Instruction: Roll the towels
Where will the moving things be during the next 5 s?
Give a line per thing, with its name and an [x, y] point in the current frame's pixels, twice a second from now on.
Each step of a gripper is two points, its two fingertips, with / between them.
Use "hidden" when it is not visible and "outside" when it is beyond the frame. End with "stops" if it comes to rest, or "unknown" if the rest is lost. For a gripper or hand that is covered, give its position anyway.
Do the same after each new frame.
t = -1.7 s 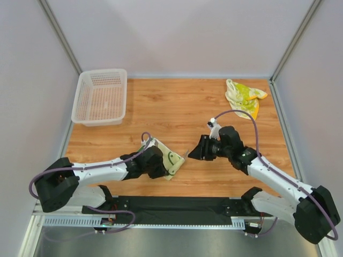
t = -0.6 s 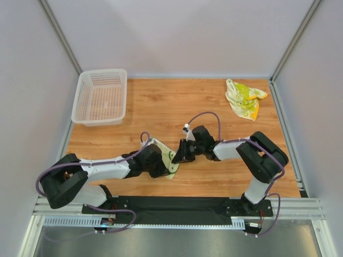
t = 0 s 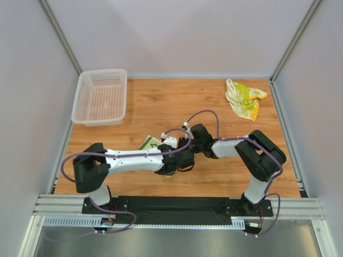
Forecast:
pale yellow towel with green pattern: [161, 156] [162, 156] [162, 155] [163, 156] [168, 161] [172, 166] [173, 167] [173, 168] [172, 168] [170, 167] [171, 165]
robot's left gripper: [159, 169]/[165, 170] [166, 169]/[174, 172] [170, 170]/[175, 171] [173, 170]/[173, 170] [177, 175]/[177, 175] [178, 181]/[178, 181] [180, 182]/[180, 182] [180, 181]/[180, 181] [177, 181]/[177, 181] [181, 179]/[181, 179] [181, 179]/[181, 179]
robot's right gripper: [172, 159]/[173, 159] [172, 159]/[173, 160] [172, 159]/[173, 160] [177, 156]/[181, 156] [193, 144]/[199, 145] [198, 151]/[204, 152] [198, 156]/[204, 157] [195, 157]/[201, 159] [190, 164]/[196, 164] [182, 171]/[189, 171] [179, 167]/[184, 167]

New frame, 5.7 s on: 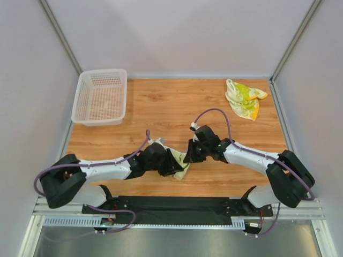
robot's left gripper: [179, 172]/[183, 169] [164, 174]/[171, 174] [172, 174]/[179, 176] [182, 176]/[189, 180] [182, 176]/[190, 181] [181, 177]/[182, 177] [179, 177]/[179, 177] [180, 179]/[180, 179] [179, 175]/[179, 175] [184, 174]/[184, 174] [184, 173]/[184, 173]
robot's right gripper: [185, 162]/[185, 162] [187, 164]/[188, 164] [187, 165]/[188, 165] [187, 164]/[187, 164] [187, 165]/[187, 165] [187, 166]/[187, 166] [186, 165]/[191, 165] [196, 156]/[204, 156] [190, 161]/[198, 161] [187, 165]/[193, 165] [185, 166]/[192, 166]

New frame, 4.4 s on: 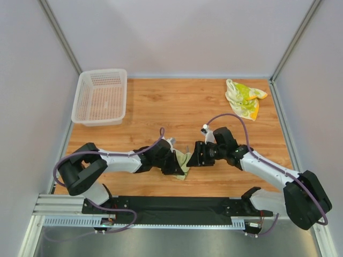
pale yellow towel with green pattern: [176, 163] [176, 163] [175, 163] [174, 162] [174, 160] [177, 157] stops
robot's left gripper: [183, 174]/[183, 174] [184, 173]/[184, 173] [183, 173]/[183, 173] [180, 172]/[180, 172] [178, 171]/[180, 170] [173, 162]/[181, 163] [180, 165]/[188, 170] [180, 168]/[188, 172] [185, 166]/[189, 169] [185, 169]/[190, 172] [183, 168]/[188, 172]
robot's right gripper: [187, 165]/[194, 165] [186, 166]/[193, 166] [184, 165]/[191, 166] [181, 163]/[187, 164] [181, 162]/[182, 162] [185, 160]/[187, 160] [186, 162]/[188, 162] stops

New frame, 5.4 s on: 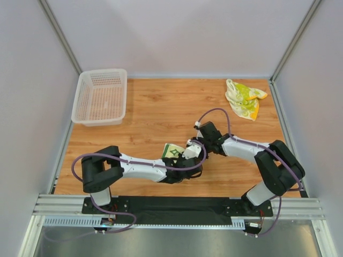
pale yellow towel with green pattern: [179, 156] [179, 156] [180, 161] [179, 163] [179, 163] [178, 163] [178, 163] [178, 164] [179, 164] [182, 164] hidden
robot's left gripper: [184, 168]/[187, 169] [187, 166]/[189, 167] [185, 174]/[187, 174] [181, 171]/[182, 171] [182, 172]/[183, 171] [182, 172]/[183, 171] [182, 172]/[182, 171] [179, 171]/[180, 171] [180, 164]/[185, 165] [181, 173]/[186, 175] [181, 172]/[190, 176]
robot's right gripper: [186, 161]/[188, 161] [188, 155]/[198, 156] [197, 143]/[206, 146] [190, 160]/[197, 163] [185, 163]/[193, 166] [181, 164]/[188, 166] [181, 164]/[187, 166] [183, 165]/[184, 165] [185, 164]/[186, 164] stops

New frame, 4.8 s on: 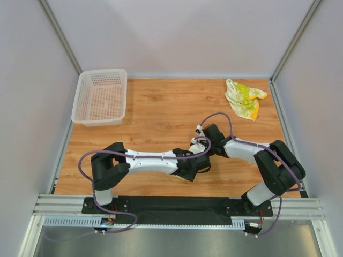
pale yellow towel with green pattern: hidden [183, 162] [182, 165] [180, 164] [178, 162] [177, 163] [175, 163] [174, 164] [175, 165] [176, 167] [177, 167]
robot's left gripper: [181, 172]/[190, 176] [185, 174]/[185, 174] [185, 174]/[185, 174] [181, 173]/[181, 173] [180, 170]/[180, 170] [179, 170]/[179, 170] [178, 170]/[178, 170] [177, 171]/[177, 171] [173, 166]/[176, 165] [175, 173]/[182, 175] [180, 175]/[180, 175]
robot's right gripper: [187, 165]/[188, 165] [187, 164]/[189, 164] [190, 154]/[201, 156] [193, 154]/[203, 157] [182, 160]/[190, 161] [175, 161]/[182, 162] [170, 160]/[176, 162] [172, 161]/[173, 162] [176, 161]/[177, 162] [178, 165]/[180, 165] [178, 165]/[184, 165]

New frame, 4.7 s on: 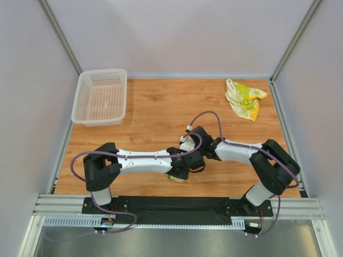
pale yellow towel with green pattern: [177, 167] [176, 167] [172, 166] [170, 166] [171, 164] [171, 159] [171, 156] [171, 155] [169, 147] [165, 149] [156, 137]
robot's left gripper: [177, 173]/[182, 175] [177, 175]/[177, 175] [170, 173]/[170, 173] [170, 174]/[170, 174] [163, 175]/[169, 173] [156, 164]/[164, 162] [161, 162]/[168, 160] [162, 161]/[168, 160] [167, 151]/[167, 151] [161, 154]/[161, 154] [153, 142]/[153, 142]
robot's right gripper: [179, 165]/[181, 165] [180, 162]/[190, 162] [178, 162]/[186, 162] [171, 169]/[177, 168] [171, 167]/[172, 167] [172, 160]/[172, 160] [172, 159]/[172, 159] [169, 158]/[170, 158] [167, 148]/[167, 148] [165, 155]/[167, 153] [173, 154]/[181, 152]

